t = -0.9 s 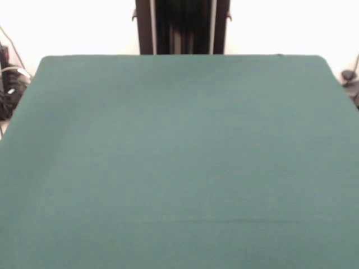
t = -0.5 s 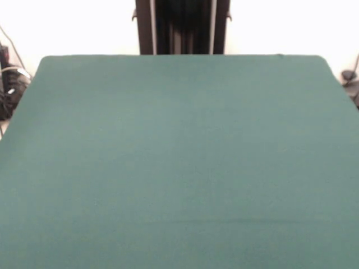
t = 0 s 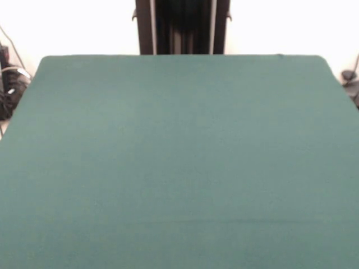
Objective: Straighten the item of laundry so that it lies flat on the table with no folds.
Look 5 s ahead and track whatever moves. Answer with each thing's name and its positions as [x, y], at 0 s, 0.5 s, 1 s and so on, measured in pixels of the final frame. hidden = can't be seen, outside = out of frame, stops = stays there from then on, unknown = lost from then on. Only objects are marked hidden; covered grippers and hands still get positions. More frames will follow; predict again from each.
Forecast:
blue denim jeans: hidden hidden hidden hidden hidden hidden hidden [12, 89] [33, 75] [64, 125] [83, 155]

